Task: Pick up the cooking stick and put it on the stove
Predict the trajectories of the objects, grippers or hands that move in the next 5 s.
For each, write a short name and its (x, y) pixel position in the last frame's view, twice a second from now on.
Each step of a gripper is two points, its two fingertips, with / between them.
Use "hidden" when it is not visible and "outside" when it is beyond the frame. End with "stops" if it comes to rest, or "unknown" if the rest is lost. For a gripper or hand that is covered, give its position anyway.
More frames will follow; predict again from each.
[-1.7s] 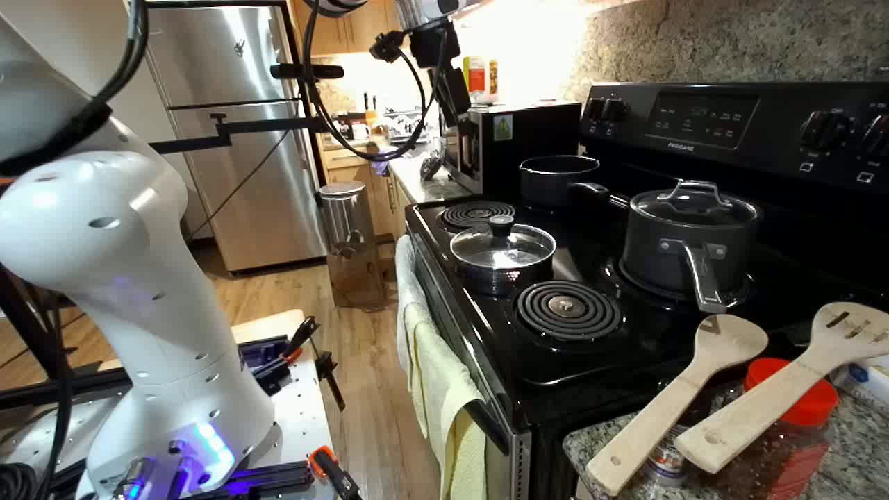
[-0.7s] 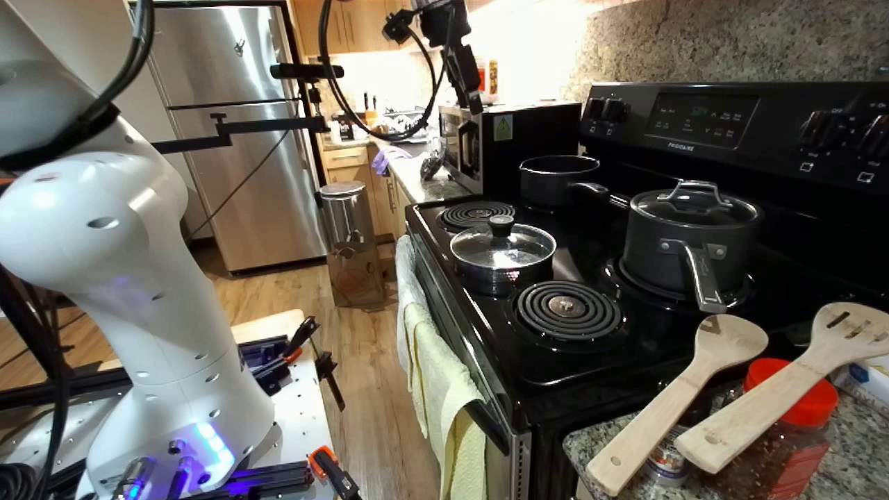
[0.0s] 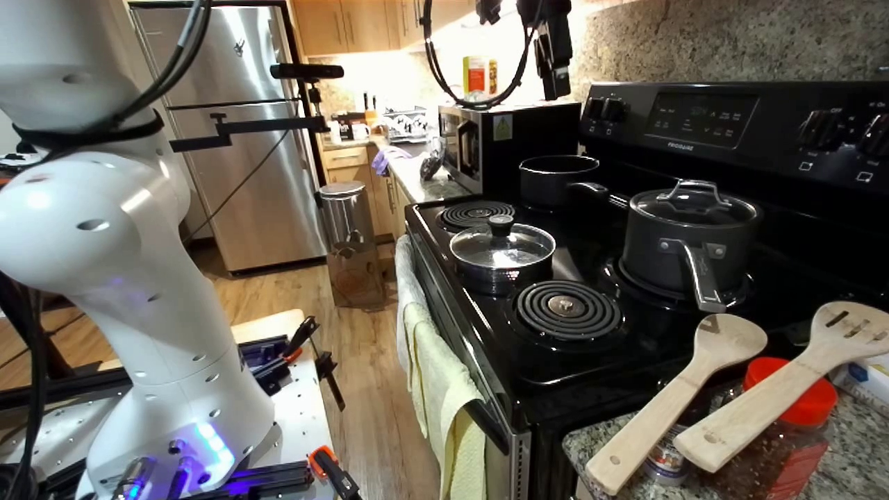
gripper: (563, 96)/(553, 100) (583, 101)/(570, 107) (670, 149)/(627, 155) (678, 154)/(631, 159) outside/(760, 171) outside/(794, 205) outside/(794, 255) (879, 358)/(739, 300) outside/(756, 334) outside/(783, 363) (877, 413)/(832, 386)

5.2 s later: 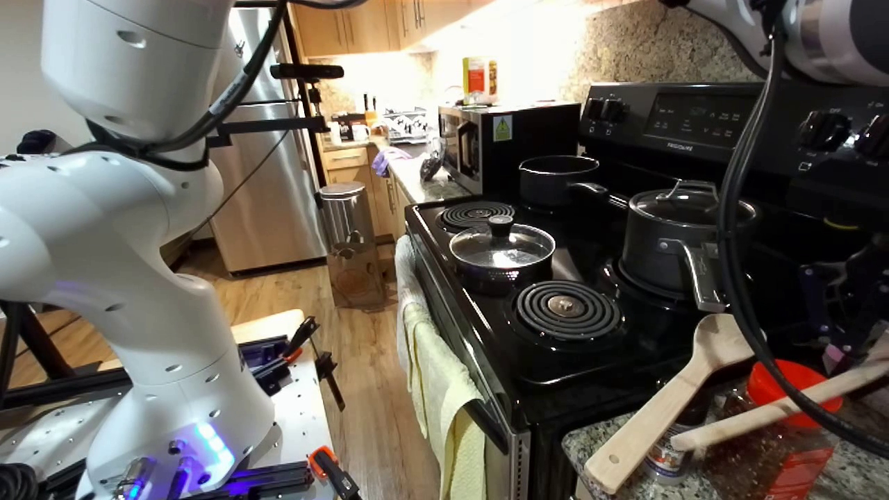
slotted wooden spatula: (797, 401) (798, 337) (742, 230) (575, 217) (558, 200) (543, 192) (532, 191) (504, 189) (496, 190) (498, 171) (497, 162)
gripper: (861, 402)/(839, 389) (875, 333)/(864, 328) (804, 225)/(795, 222) (614, 229)/(609, 227) (608, 220)/(602, 218) (559, 201)/(554, 200) (560, 202)/(556, 202) (512, 202)/(509, 201) (503, 202)/(499, 202) (497, 188)/(493, 188) (488, 176)/(485, 177)

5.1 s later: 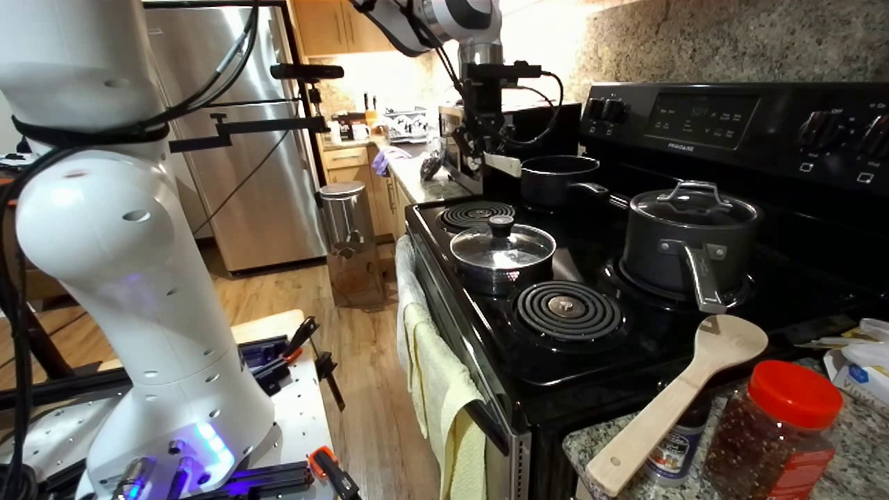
slotted wooden spatula: (497, 161) (490, 154) (485, 149) (471, 160) (456, 174) (442, 180) (431, 183) (424, 183) (428, 184) (450, 189) (463, 192)
gripper: (489, 176)/(485, 177) (483, 166)/(480, 166) (470, 165)/(468, 165) (455, 172)/(453, 172) (447, 184)/(445, 184) (427, 184)/(424, 184) (428, 183)/(425, 183) (424, 177)/(421, 176) (429, 177)/(427, 176) (462, 177)/(460, 176) (475, 185)/(473, 185)

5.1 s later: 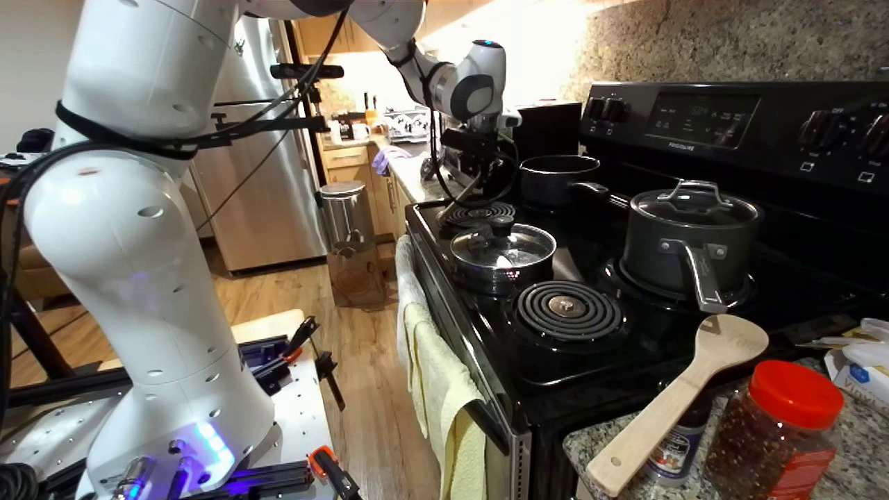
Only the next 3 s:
slotted wooden spatula: (463, 193) (458, 210) (457, 212) (463, 212) stops
gripper: (479, 188)/(477, 187) (478, 210)/(477, 210) (475, 212)/(470, 210) (487, 202)/(468, 198) (506, 173)/(475, 173) (515, 160)/(481, 160) (528, 154)/(495, 156)

